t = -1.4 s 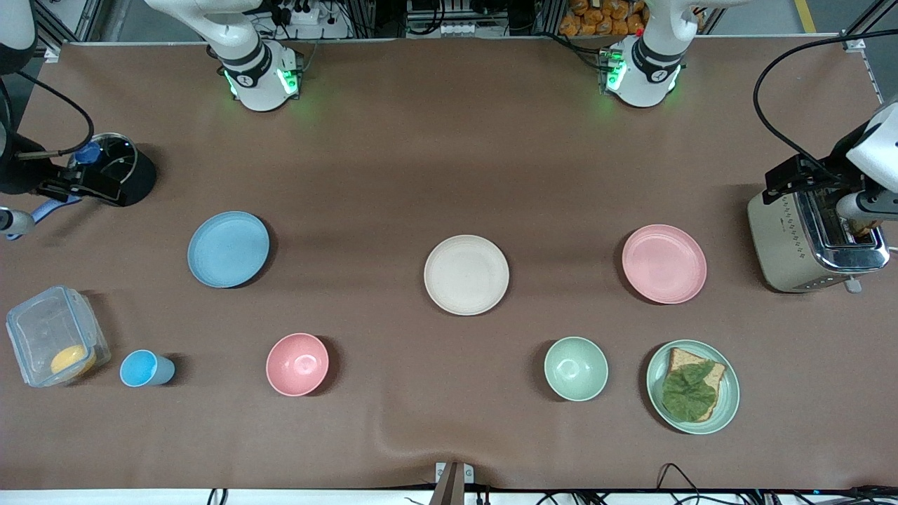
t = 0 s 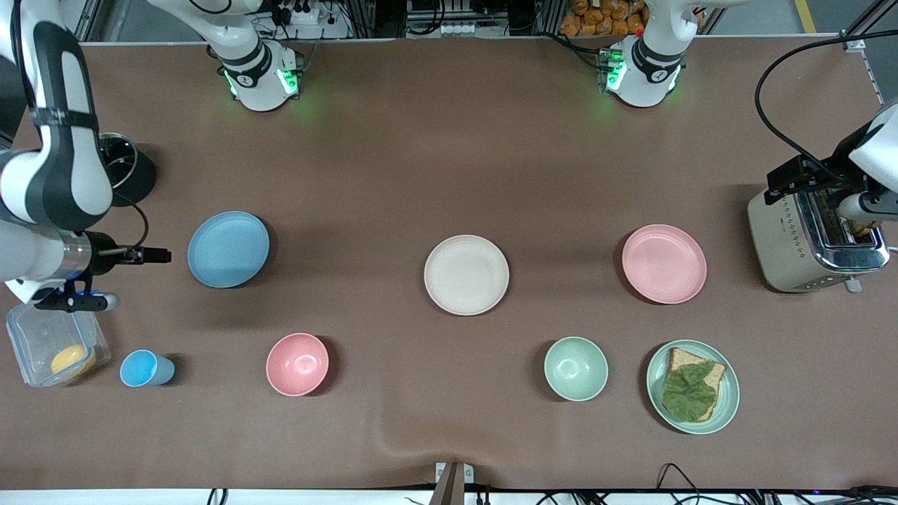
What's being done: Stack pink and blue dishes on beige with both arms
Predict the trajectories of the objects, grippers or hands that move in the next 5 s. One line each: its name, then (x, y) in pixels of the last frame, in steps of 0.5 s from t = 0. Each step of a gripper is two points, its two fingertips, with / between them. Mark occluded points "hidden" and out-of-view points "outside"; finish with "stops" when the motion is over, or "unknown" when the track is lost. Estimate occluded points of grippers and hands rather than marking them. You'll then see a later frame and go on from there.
blue plate: (229, 250) (229, 250) (229, 250) (229, 250) (230, 251) (231, 252) (235, 253) (266, 255) (333, 254) (415, 256) (387, 262)
robot's right gripper: (127, 256)/(168, 257) (155, 260)/(189, 257) (176, 258)/(205, 253) (193, 257)/(202, 255) (193, 255)/(194, 255) (190, 253)/(191, 253) (195, 253)/(196, 252) (222, 252)/(224, 252) (288, 246)/(289, 247) (382, 244)/(384, 245) (359, 254)/(361, 255)

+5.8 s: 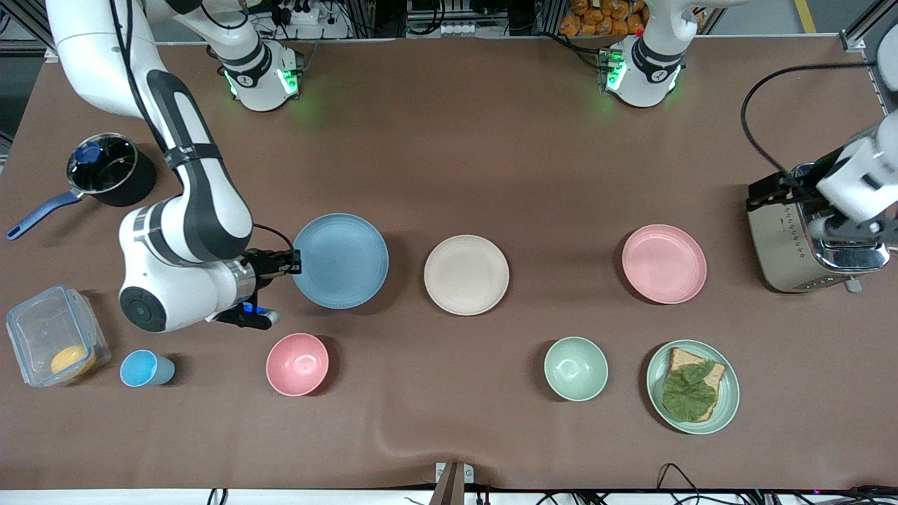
blue plate: (340, 261) (307, 261) (300, 261) (299, 261) (299, 261) (299, 261) (299, 261) (299, 261) (298, 262) (298, 262) (307, 261)
pink plate: (664, 264) (664, 264) (664, 264) (664, 264) (664, 264) (661, 263) (650, 264) (633, 269) (556, 275) (483, 280) (469, 279)
robot's left gripper: (751, 206)/(805, 210) (691, 244)/(736, 247) (619, 254)/(659, 255) (655, 255)/(695, 257) (685, 255)/(721, 258) (688, 260)/(715, 262) (686, 263)/(689, 264) (679, 270)/(681, 270) (586, 271)/(588, 271) (517, 281)/(519, 282) (502, 278)/(504, 279)
robot's right gripper: (297, 253)/(299, 253) (262, 254)/(264, 254) stops

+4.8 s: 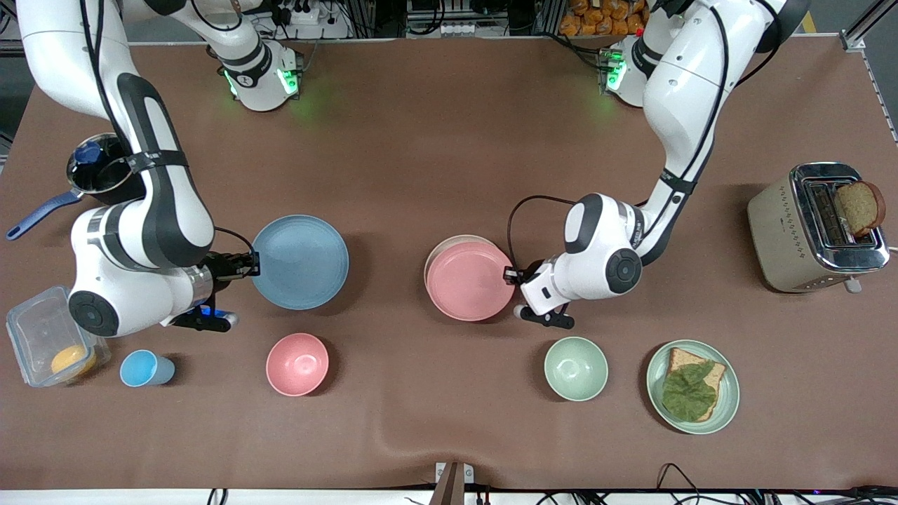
blue plate: (300, 262) (321, 258) (366, 255) (435, 260) (463, 270) stops
robot's left gripper: (506, 280)/(508, 280) (498, 280)/(509, 283) (555, 301)/(595, 316) (677, 305)/(728, 315) (766, 236)/(825, 239) (759, 235)/(818, 237) (779, 213)/(839, 217) (774, 194)/(833, 198) (765, 193)/(824, 199) stops
robot's right gripper: (255, 255)/(257, 255) (262, 254)/(264, 255) (323, 248)/(325, 248) (401, 252)/(403, 252) (425, 260)/(431, 260) (387, 269)/(420, 273) (247, 274)/(288, 278) (166, 267)/(211, 270) (71, 219)/(126, 220) (63, 205)/(120, 206) (63, 205)/(119, 205)

